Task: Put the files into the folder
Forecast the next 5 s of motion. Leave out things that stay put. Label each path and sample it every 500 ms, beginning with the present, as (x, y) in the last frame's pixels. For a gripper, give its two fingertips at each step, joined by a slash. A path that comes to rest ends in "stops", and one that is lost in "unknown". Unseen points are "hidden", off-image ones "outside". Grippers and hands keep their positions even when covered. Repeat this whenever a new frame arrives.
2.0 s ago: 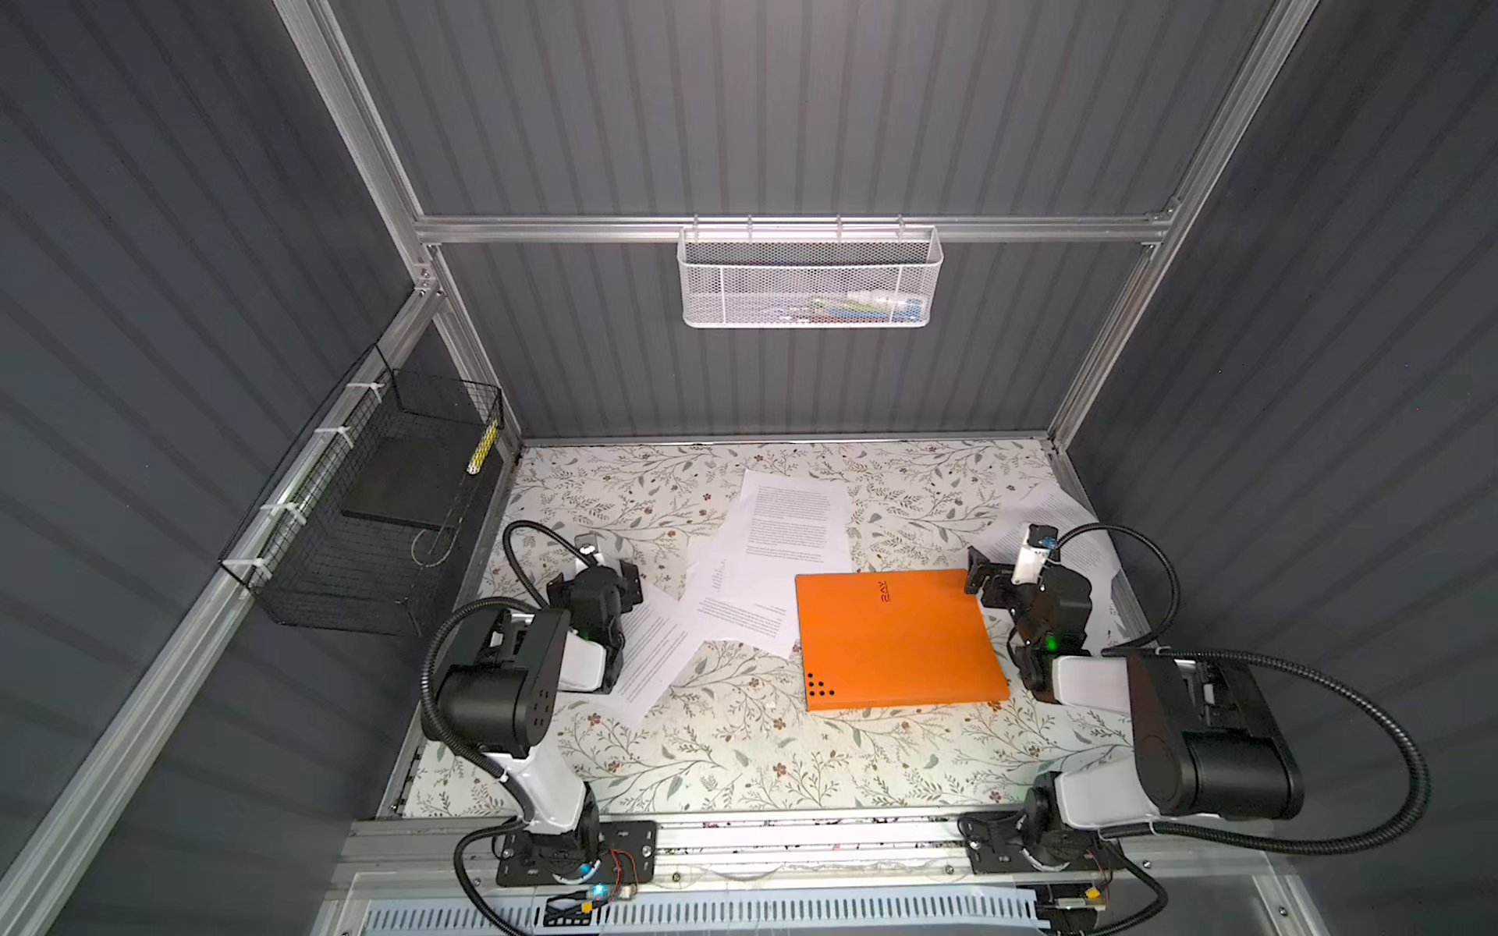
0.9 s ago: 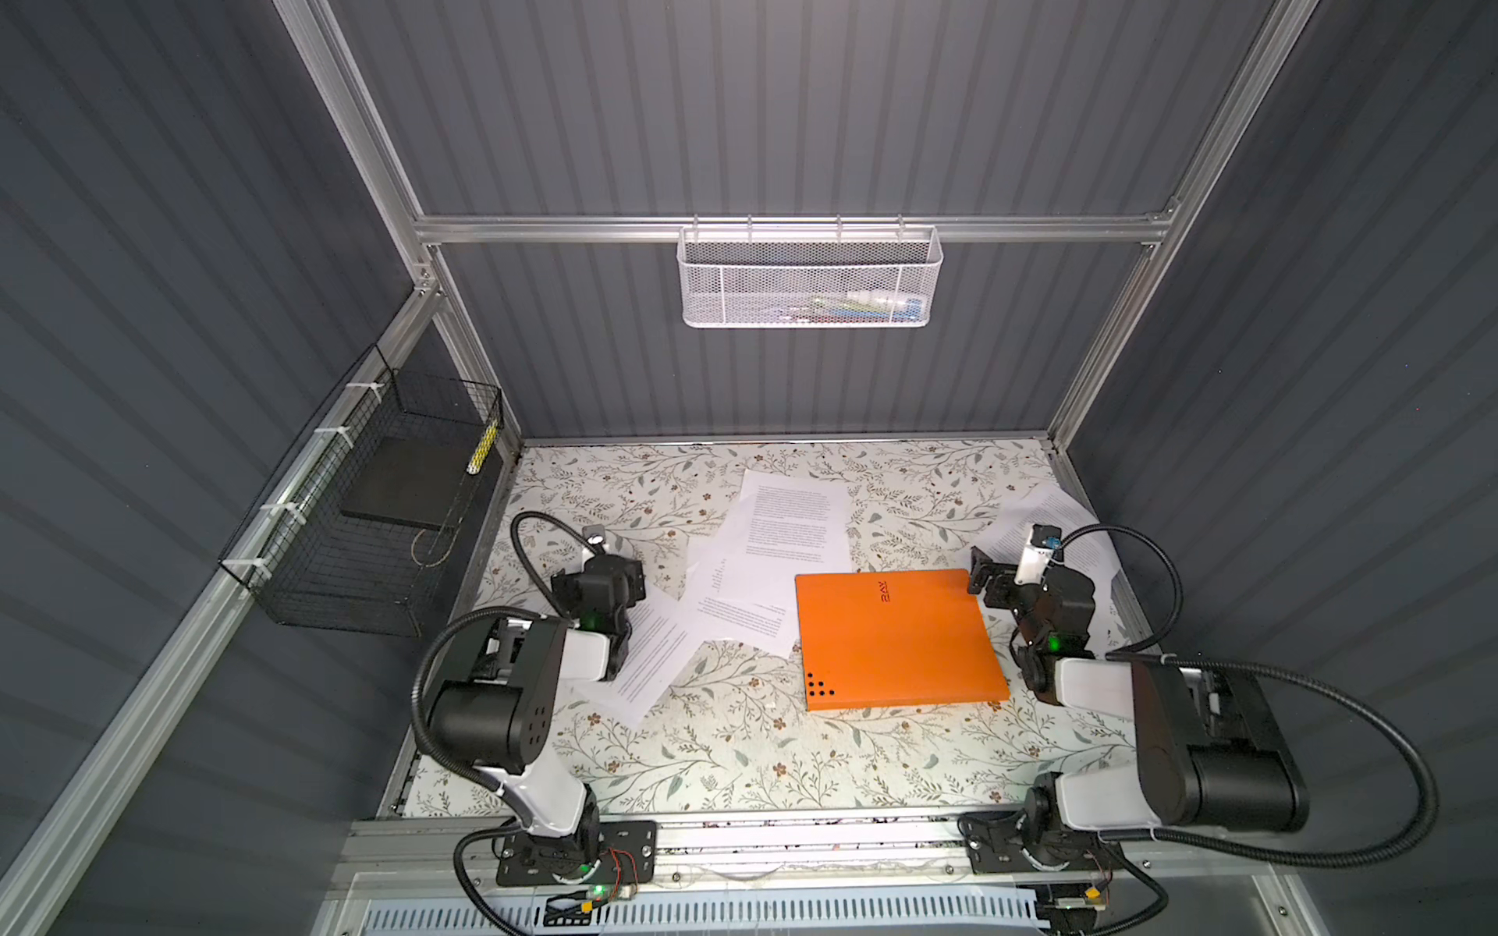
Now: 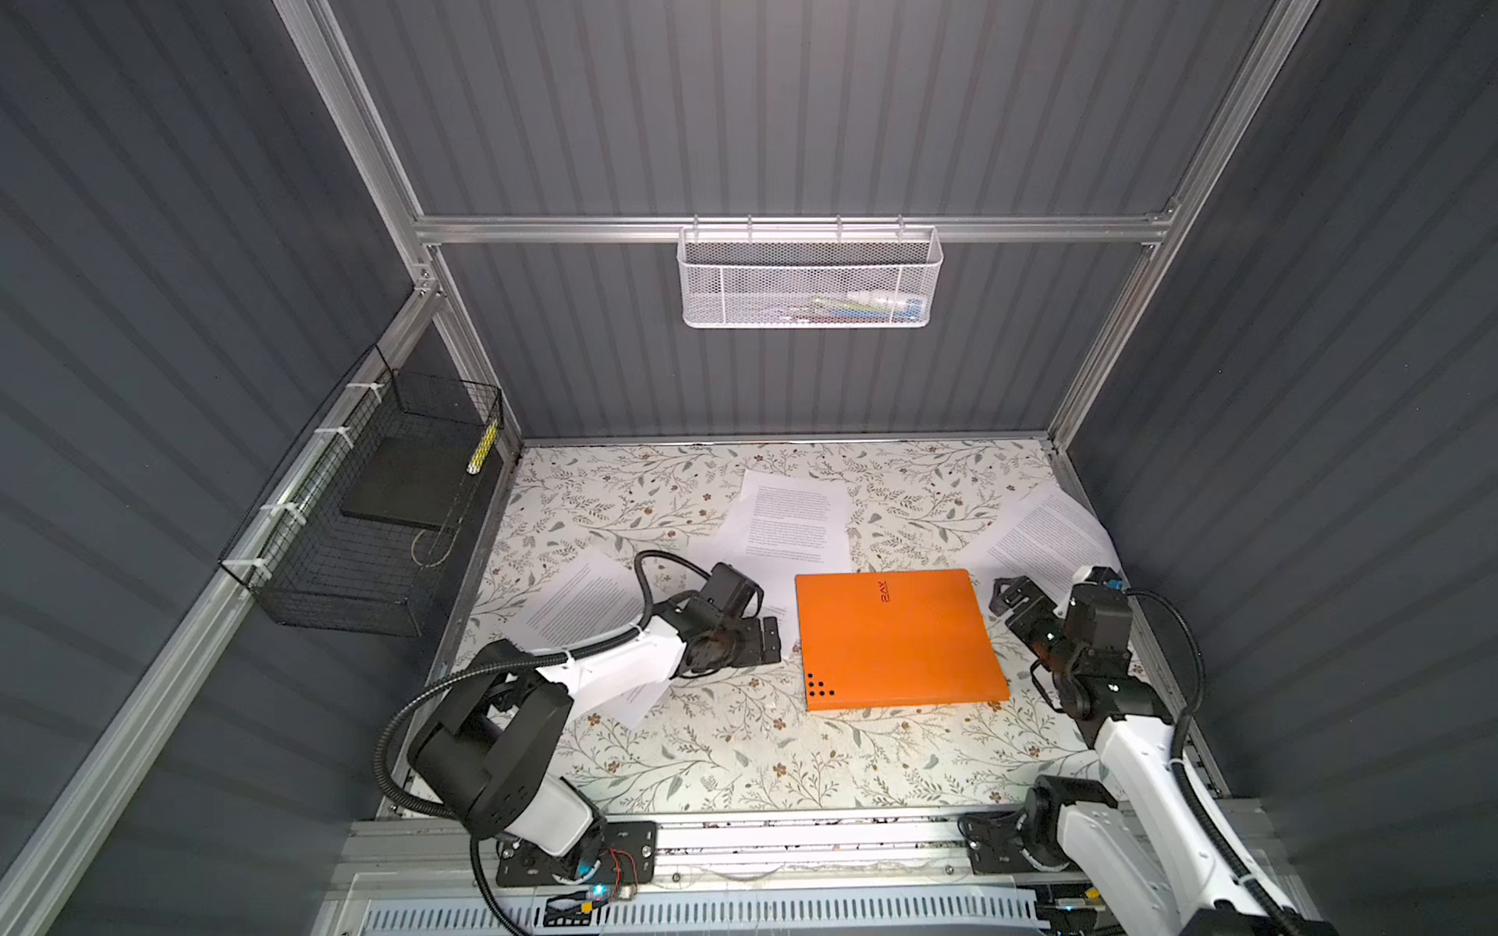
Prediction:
orange folder with black interior: (896, 636) (896, 636) (896, 636) (896, 636) (854, 632) (824, 622) (814, 612) (821, 607) stops
white printed sheet: (791, 524) (804, 520) (893, 523) (922, 524) (921, 532) (914, 535) (904, 534) (906, 544) (934, 574) (951, 616) (953, 622)
white printed sheet: (744, 594) (758, 578) (828, 543) (847, 531) (845, 533) (840, 529) (833, 524) (843, 527) (882, 540) (900, 553) (901, 555)
white printed sheet: (1037, 548) (1037, 548) (1046, 551) (1049, 552) (1050, 557) (1052, 558) (1051, 557) (1048, 559) (1065, 567) stops
robot's left gripper: (723, 652)/(777, 644) (741, 619)/(793, 609) (780, 546)/(827, 539) (778, 548)/(826, 543) (726, 641)/(778, 633) (706, 656)/(758, 634) (709, 662)/(757, 633) (715, 616)/(761, 588) (739, 572)/(786, 557) (752, 569)/(799, 558) (752, 570)/(799, 559)
robot's right gripper: (1001, 581)/(1040, 617) (994, 608)/(1035, 646) (995, 612)/(1034, 654) (980, 618)/(1015, 660) (919, 628)/(949, 669) (858, 620)/(903, 644) (864, 585)/(910, 590) (859, 568)/(902, 574) (866, 603)/(906, 616) (857, 598)/(893, 613) (859, 582)/(898, 596)

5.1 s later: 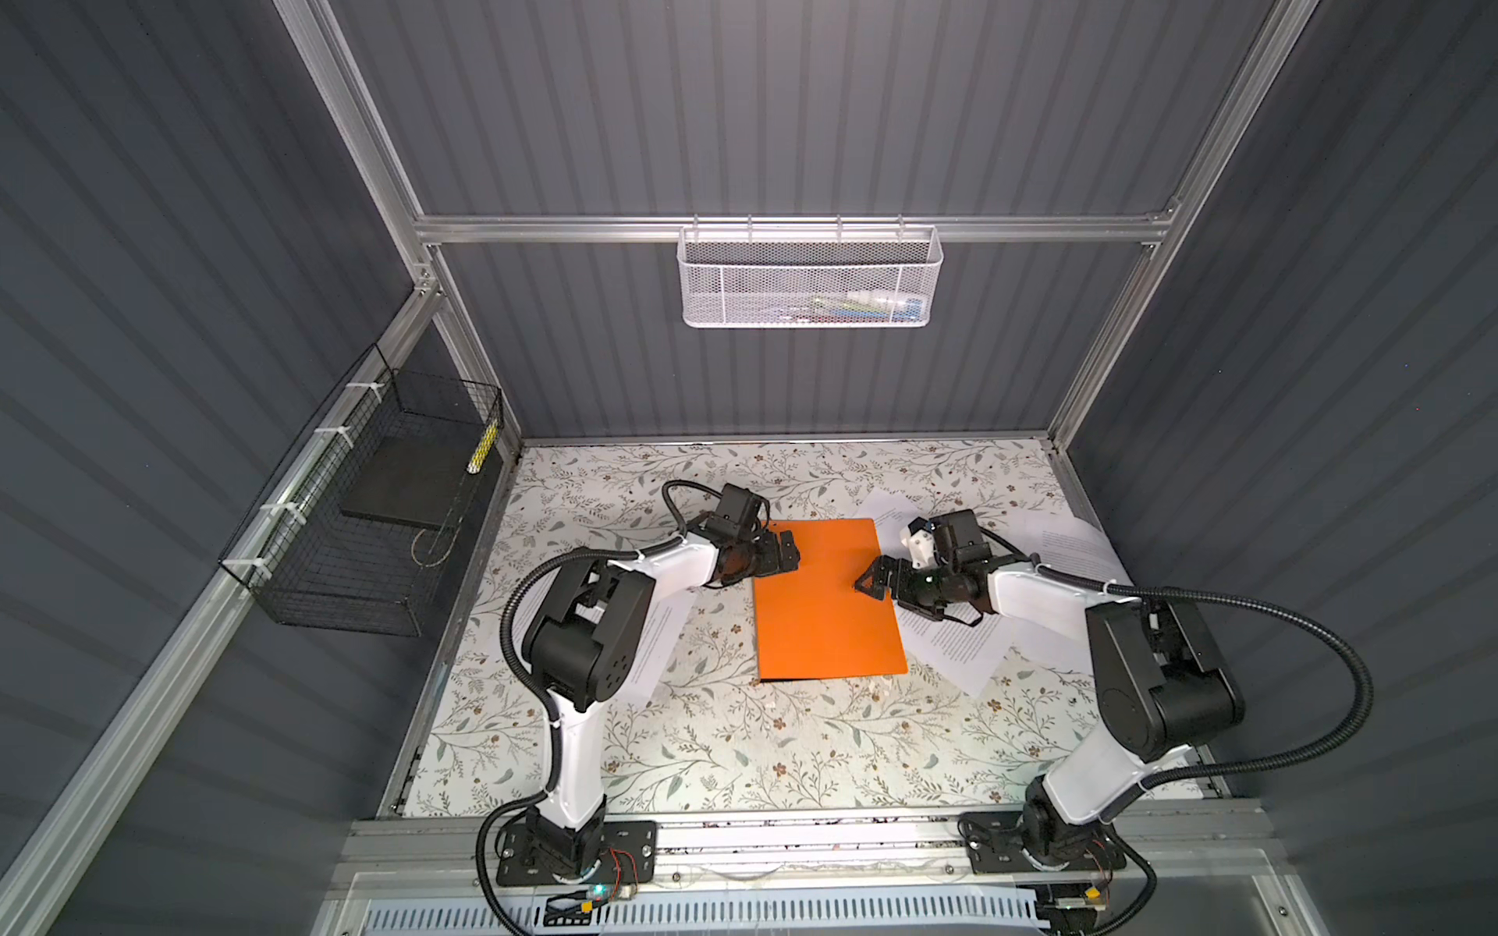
orange folder with black interior: (826, 599) (826, 599) (822, 594) (815, 584) (813, 578) (814, 578) (843, 586) (866, 598) (873, 615) stops
robot's left gripper: (752, 570)/(799, 559) (752, 570)/(799, 559) (754, 568)/(800, 555) (754, 563)/(799, 549) (746, 562)/(791, 546) (745, 568)/(789, 550) (713, 572)/(762, 555) (677, 596)/(729, 579) (655, 563)/(707, 541) (692, 575)/(741, 557) (777, 598)/(823, 583)
robot's right gripper: (858, 584)/(897, 598) (853, 579)/(891, 593) (848, 577)/(887, 593) (855, 546)/(882, 560) (870, 551)/(870, 551) (872, 547)/(872, 547) (889, 545)/(889, 545) (886, 538)/(886, 538) (773, 556)/(781, 558) (878, 522)/(913, 539) (918, 569)/(960, 593)

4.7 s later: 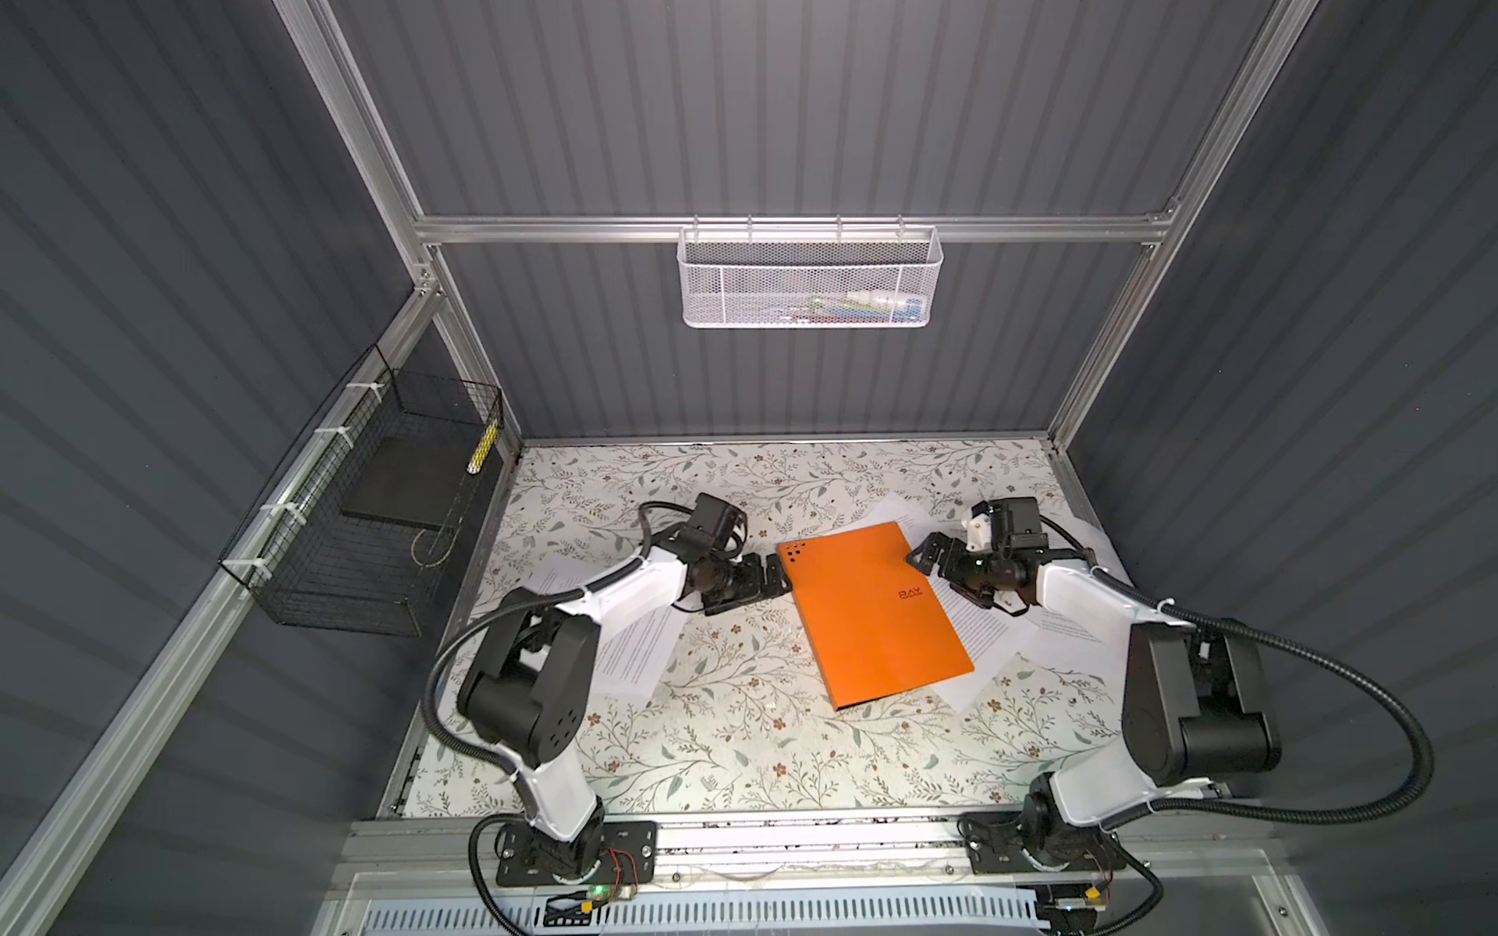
white printed sheet: (627, 641) (627, 641) (627, 641) (627, 641) (627, 641) (627, 641) (627, 641) (624, 641) (625, 620) (664, 583) (706, 557)
robot's left gripper: (740, 599)/(788, 585) (783, 596)/(829, 581) (798, 587)/(841, 570) (799, 584)/(842, 567) (795, 574)/(838, 558) (795, 571)/(838, 555) (741, 566)/(786, 547) (636, 611)/(689, 587) (630, 624)/(681, 600) (688, 548)/(734, 529) (737, 533)/(781, 517)
robot's right gripper: (909, 557)/(949, 578) (921, 565)/(962, 591) (909, 556)/(946, 585) (899, 554)/(935, 583) (900, 536)/(925, 560) (901, 561)/(903, 562) (913, 559)/(913, 559) (896, 564)/(897, 564) stops

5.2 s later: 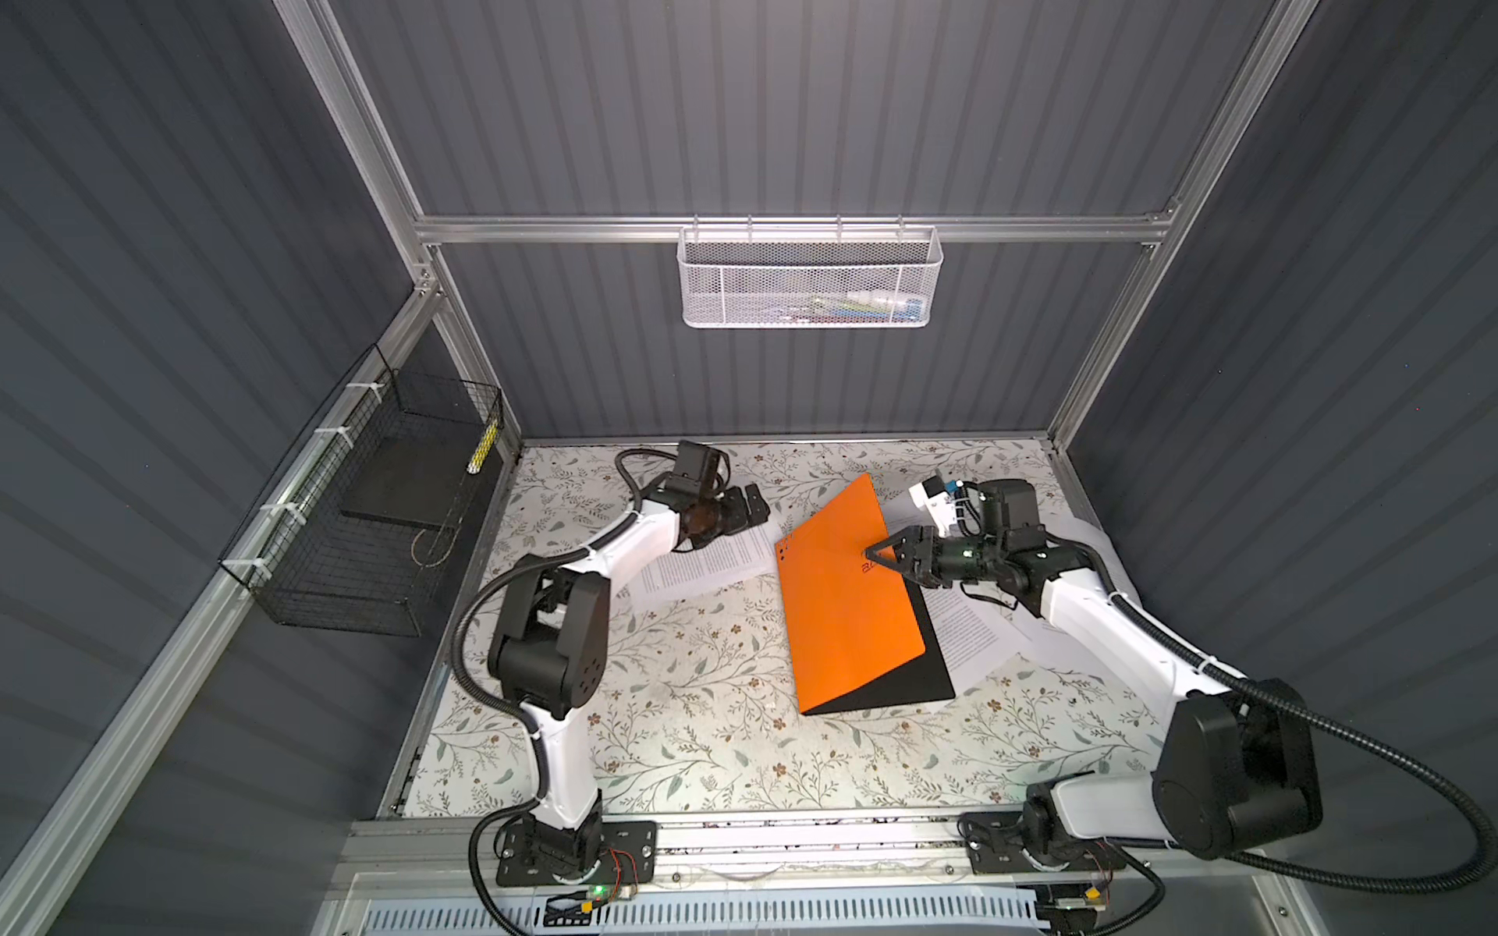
orange folder with black interior: (861, 606) (824, 615) (791, 634) stops
robot's left gripper: (721, 528)/(766, 509) (643, 490)/(701, 469) (666, 553)/(719, 537) (708, 635)/(757, 622) (709, 631)/(757, 617) (710, 628)/(757, 614) (709, 628)/(756, 614) (707, 624)/(755, 610) (708, 623)/(755, 609) (707, 619)/(754, 606) (698, 632)/(746, 616)
robot's right gripper: (867, 554)/(879, 560) (723, 559)/(737, 559) (792, 579)/(803, 581) (814, 635)/(820, 636) (805, 634)/(813, 635) (800, 641)/(805, 642) (803, 644)/(803, 644) (810, 643)/(810, 643) (807, 623)/(819, 626) (834, 629)/(859, 637) (893, 592)/(935, 614)

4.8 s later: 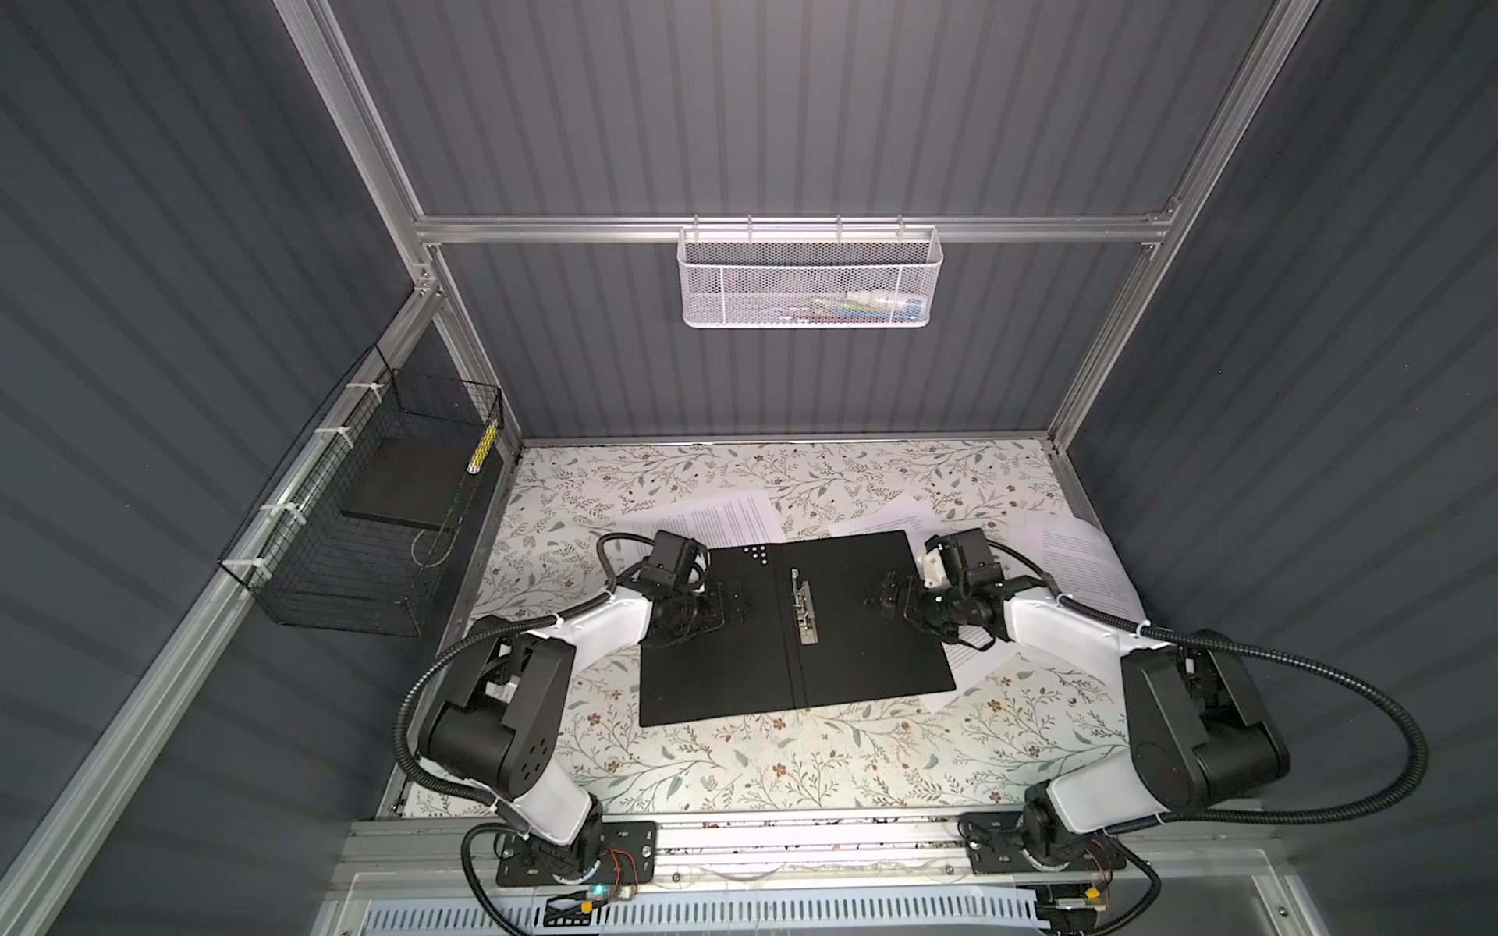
orange folder with black interior: (793, 627) (786, 627) (768, 633) (756, 642) stops
white printed sheet: (707, 541) (701, 539) (683, 543) stops
white printed sheet: (943, 634) (935, 632) (920, 635) (914, 648) stops
white printed sheet: (901, 555) (893, 555) (881, 561) (873, 571) stops
robot's left gripper: (704, 625)/(752, 611) (687, 628)/(738, 612) (682, 648)/(732, 629) (671, 672)/(724, 652) (629, 567)/(679, 540) (578, 537)/(624, 519) (577, 532)/(624, 518) (584, 528)/(629, 513) (596, 531)/(637, 514) (606, 557)/(643, 534) (608, 553)/(631, 537)
robot's right gripper: (871, 599)/(913, 617) (888, 585)/(929, 606) (868, 592)/(906, 611) (864, 614)/(901, 635) (854, 587)/(891, 604) (843, 597)/(874, 613) (842, 605)/(872, 620) stops

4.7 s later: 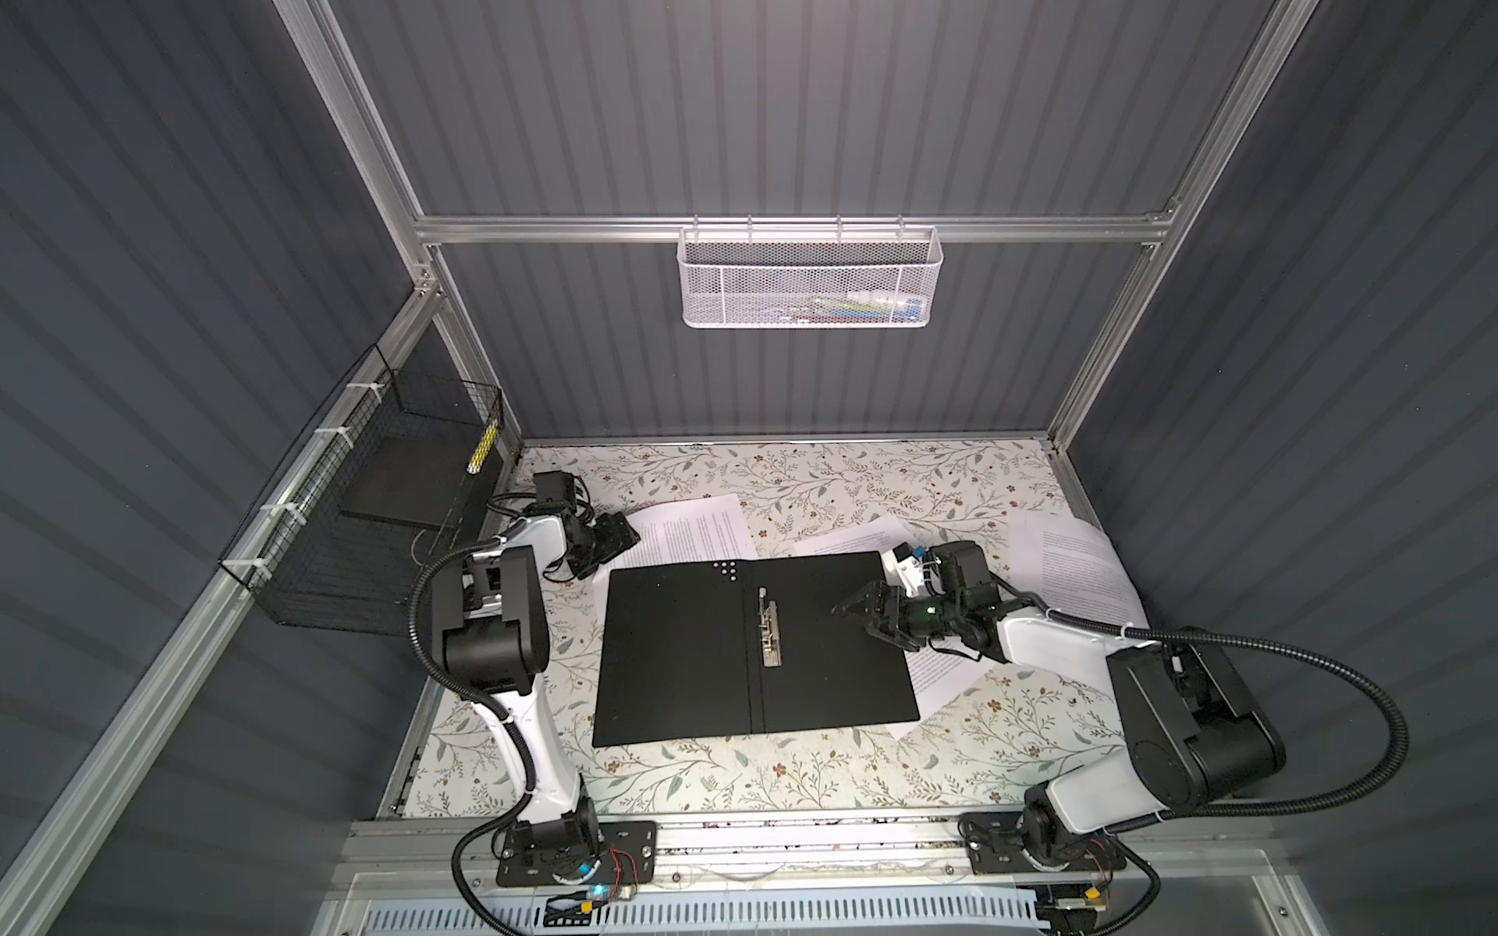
white printed sheet: (672, 545) (672, 548) (672, 550) (651, 531) (669, 480) (788, 495) (855, 532) (864, 576) stops
robot's left gripper: (606, 559)/(639, 537) (607, 546)/(626, 534) (612, 538)/(614, 537) (613, 489)/(614, 488) (656, 442)/(658, 442) (811, 455)/(812, 455) (822, 483)/(824, 483) (787, 557)/(789, 557) stops
robot's right gripper: (839, 610)/(866, 625) (840, 612)/(867, 627) (844, 609)/(873, 621) (845, 608)/(881, 611) (860, 606)/(901, 610) (904, 580)/(944, 596) (921, 574)/(959, 595) (897, 603)/(930, 631) (870, 612)/(893, 649) (856, 603)/(865, 638) (860, 607)/(864, 629)

